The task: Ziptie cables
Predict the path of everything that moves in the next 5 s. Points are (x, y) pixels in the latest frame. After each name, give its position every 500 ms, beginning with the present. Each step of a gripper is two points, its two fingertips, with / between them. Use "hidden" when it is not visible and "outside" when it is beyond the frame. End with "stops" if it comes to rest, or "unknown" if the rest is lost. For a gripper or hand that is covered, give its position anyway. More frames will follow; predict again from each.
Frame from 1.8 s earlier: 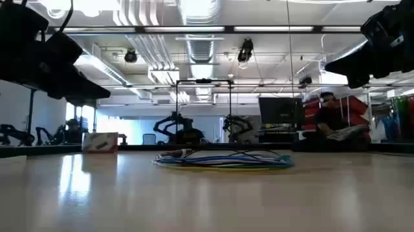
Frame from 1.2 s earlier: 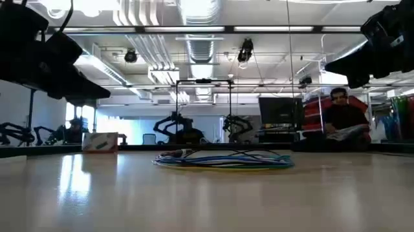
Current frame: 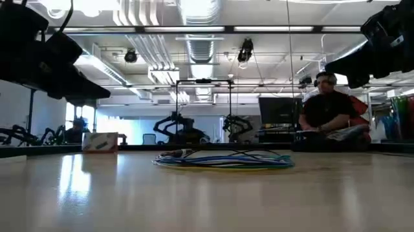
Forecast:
black zip tie: (392, 154) (392, 154) (392, 154) (392, 154) (392, 154) (392, 154) (392, 154) (392, 154) (384, 154) (379, 138) (323, 103)
left gripper: (110, 93)/(109, 95) (110, 93)/(109, 95) (110, 93)/(109, 95) (115, 76)/(114, 79) (120, 59)/(119, 62) (128, 43)/(127, 46) (151, 40)/(151, 43) (175, 53)/(174, 55) (182, 58)/(181, 60) (182, 60)/(181, 63) (182, 62)/(181, 65)
right gripper: (325, 66)/(326, 69) (325, 66)/(326, 69) (325, 66)/(326, 69) (329, 81)/(329, 82) (334, 95)/(332, 95) (357, 112)/(354, 110) (413, 126)/(413, 122) outside (413, 153)/(413, 152) (403, 139)/(401, 138) (354, 103)/(350, 102)

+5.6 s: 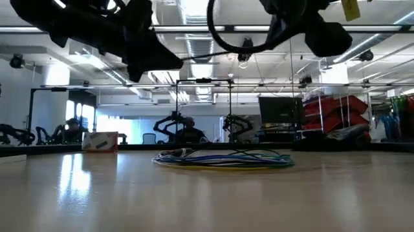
black zip tie: (210, 55) (149, 132) (192, 153) (192, 153) (192, 153) (188, 153) (184, 154) (191, 153) (198, 152) stops
left gripper: (183, 62)/(182, 65) (208, 50)/(208, 61) (183, 66)/(188, 81) (152, 44)/(157, 58) (137, 36)/(142, 48) (137, 45)/(142, 56) (138, 47)/(142, 59) (138, 46)/(142, 57) (139, 45)/(143, 56) (141, 47)/(144, 57) (143, 49)/(144, 58)
right gripper: (270, 48)/(267, 47) (235, 43)/(232, 41) (243, 60)/(230, 55) (215, 100)/(204, 98) (209, 138)/(195, 138) (198, 153)/(185, 152) (185, 155)/(179, 154) (187, 151)/(182, 150) (186, 149)/(180, 148) (174, 152)/(168, 151) (162, 154)/(156, 153)

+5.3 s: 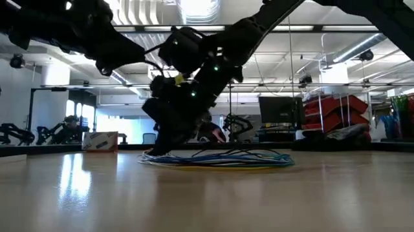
black zip tie: (202, 151) (202, 151) (202, 151) (202, 151) (202, 151) (223, 125) (243, 98) (260, 70) (260, 38) (269, 5) (272, 1)
left gripper: (144, 50)/(145, 59) (143, 52)/(144, 59) (140, 68)/(140, 75) (141, 69)/(141, 78) (141, 70)/(141, 79) (135, 49)/(134, 56) (128, 28)/(127, 33) (125, 11)/(126, 16) (139, 9)/(146, 19) (153, 0)/(158, 0) outside
right gripper: (155, 156)/(149, 155) (171, 139)/(167, 137) (196, 143)/(184, 144) (208, 151)/(195, 152) (213, 157)/(191, 158) (228, 130)/(212, 131) (243, 104)/(234, 103) (256, 76)/(252, 75) (258, 42)/(255, 40) outside outside

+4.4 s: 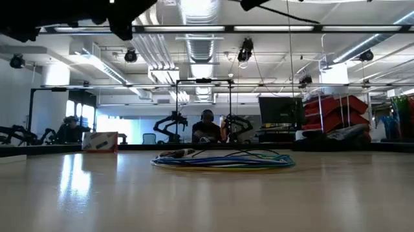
black zip tie: (264, 8) (272, 1) (269, 1) hidden hidden hidden hidden hidden hidden hidden hidden

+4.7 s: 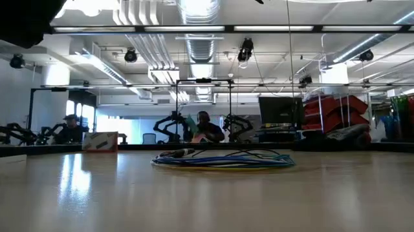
black zip tie: hidden hidden hidden (248, 1) (252, 1) (254, 1) (251, 1) (263, 1) (266, 1) (255, 1) (248, 1)

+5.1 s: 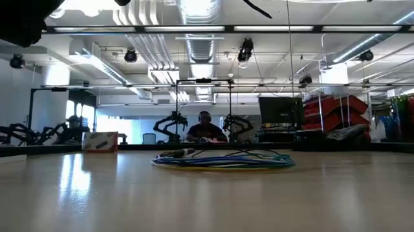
black zip tie: (246, 1) (246, 1) (246, 1) (245, 1) (257, 1) hidden (157, 16) (170, 26) (179, 46) (178, 63) (178, 66)
left gripper: outside outside outside outside outside outside outside (154, 0)/(155, 0) (159, 0)/(159, 0) (166, 13)/(166, 18) (168, 17)/(168, 23)
right gripper: outside outside outside outside outside outside (276, 35)/(272, 24) (287, 110)/(279, 99) (267, 164)/(259, 151) (255, 173)/(248, 163) (237, 172)/(232, 164)

